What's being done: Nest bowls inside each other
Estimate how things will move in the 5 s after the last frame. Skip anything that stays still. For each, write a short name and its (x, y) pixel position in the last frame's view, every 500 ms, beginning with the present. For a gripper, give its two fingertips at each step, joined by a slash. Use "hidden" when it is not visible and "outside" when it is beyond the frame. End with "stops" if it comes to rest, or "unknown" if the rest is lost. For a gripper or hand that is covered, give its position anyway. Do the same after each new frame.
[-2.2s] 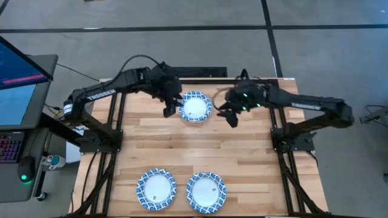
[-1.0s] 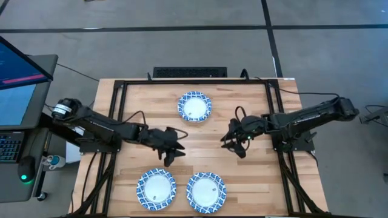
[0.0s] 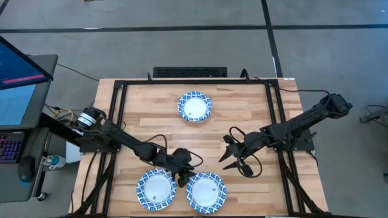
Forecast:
blue patterned paper bowl: (206, 193) (206, 193) (206, 193) (206, 193) (206, 193) (208, 195) (209, 194) (209, 179) (207, 152) (203, 116) (195, 105)
robot's left gripper: (195, 169)/(196, 175) (191, 170)/(193, 175) (192, 169)/(194, 174) (191, 172)/(192, 178) (196, 166)/(196, 172) (202, 175)/(201, 180) (202, 176)/(202, 176) (204, 164)/(204, 164) (200, 143)/(200, 143) (191, 107)/(191, 107) (181, 90)/(181, 90)
robot's right gripper: (223, 170)/(219, 162) (223, 170)/(219, 162) (224, 170)/(219, 163) (224, 170)/(220, 162) (222, 166)/(218, 158) (222, 165)/(218, 157) (224, 166)/(220, 159) (224, 168)/(220, 160) (222, 147)/(221, 139) (225, 135)/(227, 127) (225, 121)/(229, 114)

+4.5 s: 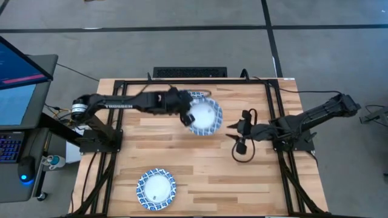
blue patterned paper bowl: (203, 116) (195, 105) (195, 102) (197, 108) (198, 111) stops
robot's left gripper: (191, 107)/(191, 107) (181, 90)/(181, 90) (182, 89)/(182, 89) (185, 96)/(187, 98) (190, 91)/(192, 94) (182, 90)/(185, 94) (158, 78)/(161, 82) (155, 78)/(158, 82) (151, 105)/(149, 111) (131, 127)/(127, 132) (133, 125)/(129, 130)
robot's right gripper: (225, 135)/(227, 127) (225, 121)/(229, 114) (224, 116)/(228, 109) (223, 117)/(226, 111) (222, 119)/(225, 113) (222, 123)/(224, 117) (201, 137)/(203, 130) (187, 158)/(188, 150) (172, 163)/(172, 155) (170, 161)/(171, 153) (167, 172)/(168, 164)

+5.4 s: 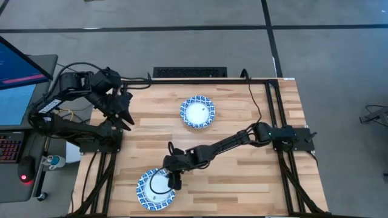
blue patterned paper bowl: (156, 190) (156, 190) (154, 189) (154, 187) (156, 177) (159, 171) (162, 170) (166, 168) stops
robot's right gripper: (166, 177)/(167, 170) (165, 172)/(166, 166) (168, 178)/(169, 173) (168, 176)/(168, 170) (165, 180)/(167, 173) (164, 174)/(165, 167) (161, 162)/(163, 155) (168, 155)/(169, 147) (170, 155)/(170, 148) stops

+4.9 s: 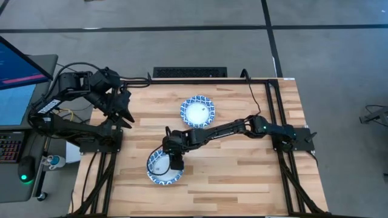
blue patterned paper bowl: (165, 166) (165, 170) (165, 170) (165, 170) (165, 170) (165, 170) (165, 170) (165, 170) (165, 167) (168, 154) (175, 133)
robot's right gripper: (171, 158)/(171, 151) (167, 158)/(167, 150) (165, 155)/(165, 148) (167, 155)/(167, 148) (166, 154)/(166, 146) (166, 154)/(166, 147) (167, 155)/(167, 147) (167, 156)/(168, 148) (169, 155)/(170, 151) (173, 151)/(173, 151) (181, 119)/(181, 119)

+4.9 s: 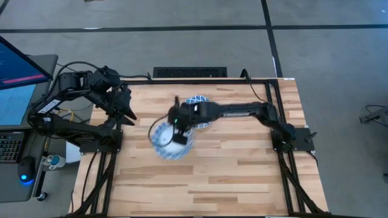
blue patterned paper bowl: (198, 111) (198, 111) (198, 111) (198, 111) (198, 111) (196, 114) (194, 115) (192, 116) (190, 118) (190, 119) (189, 121)
blue patterned paper bowl: (172, 140) (189, 102) (195, 105) (199, 106) (199, 105) (197, 108) (196, 107) (194, 108) (189, 111) (185, 114) (187, 119)
blue patterned paper bowl: (198, 113) (198, 113) (198, 113) (198, 113) (198, 113) (196, 115) (194, 116) (192, 117) (190, 119) (190, 120) (189, 123)
robot's left gripper: (136, 120)/(134, 125) (137, 117)/(136, 122) (141, 112)/(139, 117) (150, 93)/(151, 98) (157, 93)/(158, 98) (157, 93)/(158, 98) (154, 90)/(155, 95) (153, 87)/(153, 93) stops
robot's right gripper: (175, 127)/(176, 127) (195, 93)/(195, 93) (203, 92)/(203, 92) (201, 98)/(201, 97) (201, 95)/(201, 93) (196, 98)/(197, 94) (193, 96)/(194, 93) (197, 96)/(197, 96) (193, 97)/(193, 97) (189, 101)/(189, 101) (190, 108)/(191, 106)

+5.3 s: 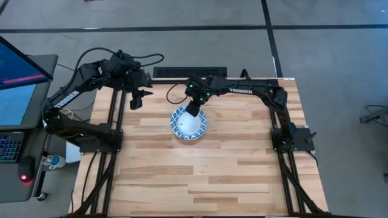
robot's left gripper: (152, 88)/(153, 93) (153, 87)/(153, 93) (146, 87)/(148, 92) (148, 82)/(149, 87) (119, 88)/(120, 93) (110, 97)/(111, 102) (124, 120)/(122, 126) (135, 130)/(132, 135) (137, 123)/(135, 128) (137, 121)/(135, 127) (140, 129)/(137, 134)
robot's right gripper: (190, 108)/(192, 104) (191, 108)/(193, 103) (202, 91)/(204, 85) (212, 85)/(212, 79) (220, 80)/(220, 74) (229, 81)/(228, 75) (231, 99)/(229, 93) (235, 111)/(232, 106) (237, 113)/(234, 108) (238, 107)/(236, 102) (239, 104)/(238, 98)

